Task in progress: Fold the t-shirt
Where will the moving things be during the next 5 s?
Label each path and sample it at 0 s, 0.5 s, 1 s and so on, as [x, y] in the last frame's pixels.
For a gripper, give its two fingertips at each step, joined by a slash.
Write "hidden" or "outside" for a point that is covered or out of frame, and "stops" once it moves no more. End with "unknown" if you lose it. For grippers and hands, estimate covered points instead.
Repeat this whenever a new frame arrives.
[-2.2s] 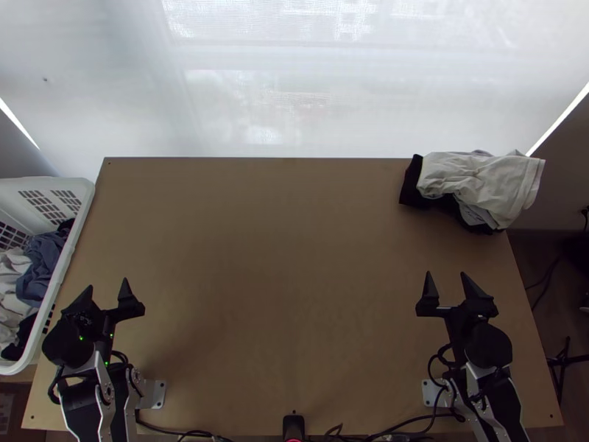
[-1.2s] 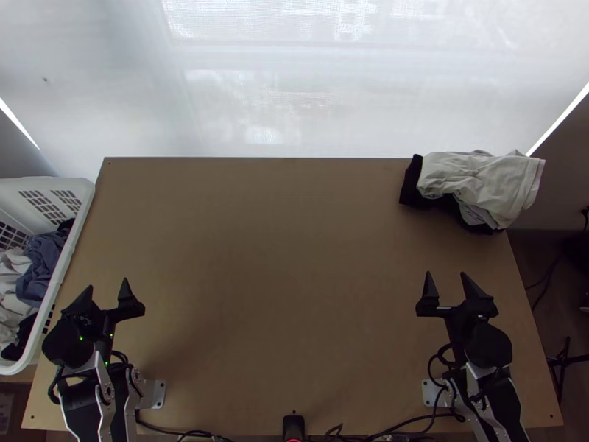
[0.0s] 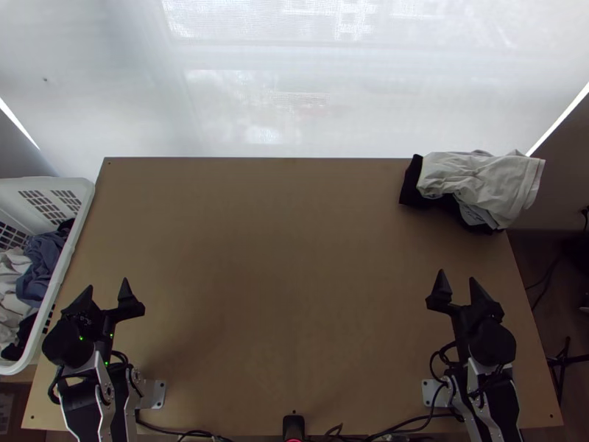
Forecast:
blue t-shirt: [41, 267] [41, 267] [41, 267] [41, 267] [41, 267] [41, 267] [41, 267] [41, 267] [39, 267] [47, 251] [68, 211]
robot's left gripper: [93, 286]/[129, 279] [93, 286]/[129, 279] [93, 286]/[129, 279] [91, 284]/[129, 279] [69, 260]/[108, 254] [28, 245]/[62, 229] outside/[19, 245] [10, 299]/[33, 279] [20, 287]/[21, 286] outside outside
robot's right gripper: [438, 269]/[471, 277] [446, 264]/[487, 266] [458, 260]/[503, 259] [462, 240]/[507, 240] [448, 241]/[491, 241] [445, 240]/[487, 239] [449, 247]/[493, 244] [447, 259]/[489, 251] [448, 269]/[489, 261] stops

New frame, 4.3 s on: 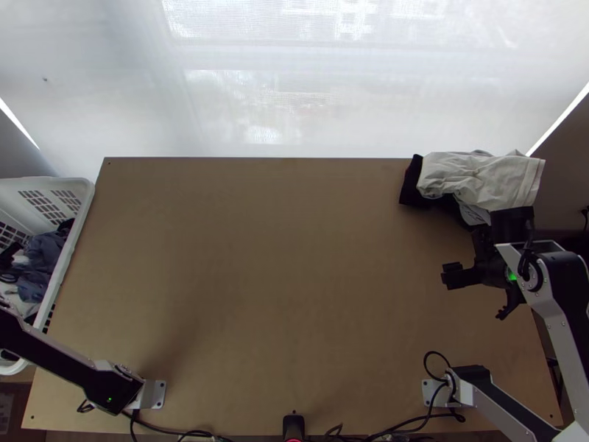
blue t-shirt: [39, 267] [59, 227] [80, 187] [135, 170] [286, 238] [279, 271] [274, 282] stops
robot's left gripper: [1, 266]/[1, 266] outside outside [127, 17]/[127, 17] [355, 175]/[355, 175] [404, 267]/[421, 293] [285, 184]/[320, 221] [124, 187]/[168, 198] [96, 248]/[135, 246] [106, 265]/[140, 259] [111, 268]/[144, 261]
robot's right gripper: [448, 272]/[489, 264] [447, 274]/[488, 266] [454, 271]/[497, 262] [458, 279]/[502, 272] [465, 279]/[510, 273] [468, 282]/[512, 278] [452, 273]/[493, 258] [365, 266]/[393, 240] [277, 292]/[292, 260] [244, 306]/[254, 277] [223, 298]/[232, 274]

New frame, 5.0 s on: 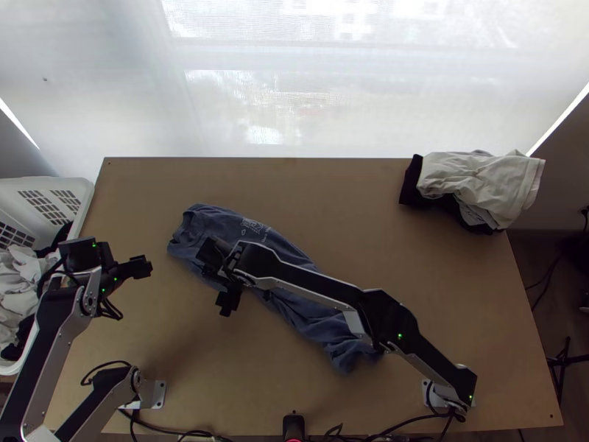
blue t-shirt: [274, 282] [275, 281] [276, 281] [279, 277] [293, 259] [306, 241] [327, 232] [342, 236] [354, 236] stops
robot's left gripper: [111, 268]/[144, 261] [113, 269]/[145, 262] [112, 270]/[144, 262] [127, 260]/[160, 257] [178, 266]/[207, 277] [214, 269]/[240, 287] [245, 271]/[268, 294] [283, 278]/[304, 301] [302, 281]/[323, 303] [313, 284]/[329, 303] [315, 286]/[315, 286]
robot's right gripper: [223, 298]/[232, 274] [222, 298]/[229, 279] [229, 292]/[230, 287] [217, 249]/[217, 249] [265, 171]/[265, 171] [334, 131]/[334, 131] [416, 133]/[416, 133] [457, 147]/[457, 147] [472, 155]/[473, 155] [464, 155]/[464, 155] [464, 154]/[464, 154]

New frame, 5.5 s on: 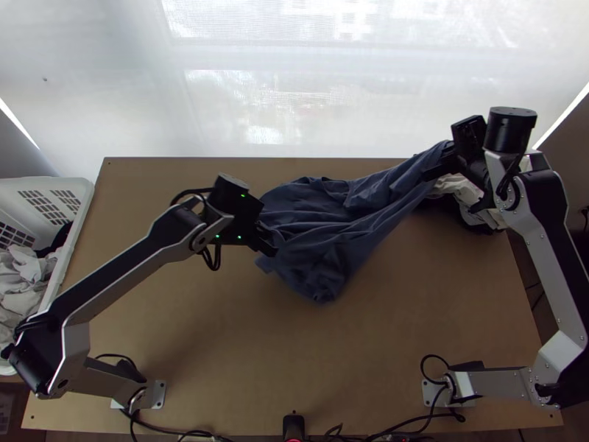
blue t-shirt: [335, 222] [264, 198] [224, 134] [211, 104] [250, 151] [262, 165] [242, 111] [296, 191] [357, 274] [358, 280] [358, 281]
robot's left gripper: [270, 235]/[270, 235] [175, 158]/[175, 158] [67, 78]/[67, 78] outside [100, 110]/[100, 110] [118, 102]/[118, 102] [77, 57]/[77, 57] [133, 154]/[144, 159] [192, 242]/[215, 258] [243, 225]/[267, 234] [248, 243]/[272, 255]
robot's right gripper: [444, 142]/[445, 142] [382, 122]/[382, 122] [381, 54]/[381, 54] [421, 36]/[422, 35] [422, 77]/[423, 77] [423, 87]/[423, 87] [427, 62]/[427, 62] [451, 79]/[451, 79] [464, 184]/[464, 184] [479, 218]/[479, 218] [480, 212]/[480, 212]

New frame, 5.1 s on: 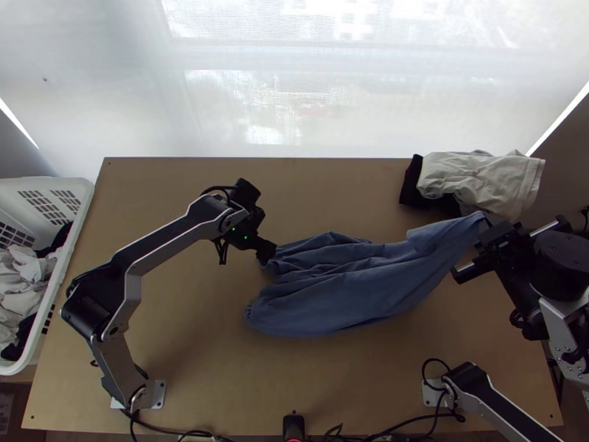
blue t-shirt: [358, 281] [359, 280] [352, 268] [319, 208] [287, 148] [277, 165] [284, 234] [292, 237] [299, 234] stops
robot's left gripper: [248, 245]/[272, 258] [256, 252]/[269, 260] [261, 246]/[261, 246] [201, 133]/[201, 133] [50, 34]/[50, 34] outside outside [134, 100]/[134, 100] [188, 99]/[188, 99] [199, 125]/[227, 131] [223, 189]/[248, 199]
robot's right gripper: [480, 212]/[480, 212] [483, 213]/[483, 213] [483, 206]/[483, 205] [472, 135]/[472, 135] [488, 55]/[488, 55] [584, 36]/[585, 35] [547, 109]/[548, 109] [422, 143]/[422, 143] [416, 149]/[417, 149] [418, 158]/[418, 158] [415, 165]/[415, 165]

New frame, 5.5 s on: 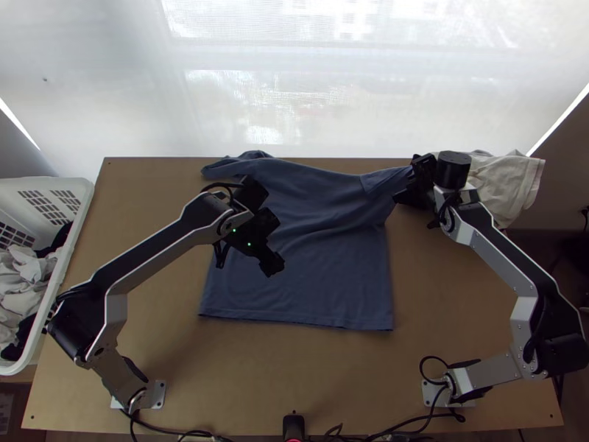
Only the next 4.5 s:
blue t-shirt: [299, 239] [299, 239] [299, 239] [299, 239] [299, 239] [299, 238] [299, 237] [295, 230] [293, 213] [294, 198]
robot's left gripper: [265, 251]/[283, 273] [304, 270]/[315, 299] [336, 292]/[343, 323] [357, 301]/[364, 333] [376, 303]/[385, 335] [377, 314]/[383, 337] [374, 322]/[374, 322] [344, 280]/[344, 280] [294, 215]/[294, 215] [192, 135]/[192, 135]
robot's right gripper: [415, 165]/[415, 165] [413, 167]/[413, 167] [414, 168]/[414, 168] [415, 168]/[415, 168] [415, 169]/[415, 169] [418, 168]/[418, 168] [419, 165]/[419, 165] [422, 155]/[423, 155] [436, 134]/[436, 134] [468, 114]/[468, 114]

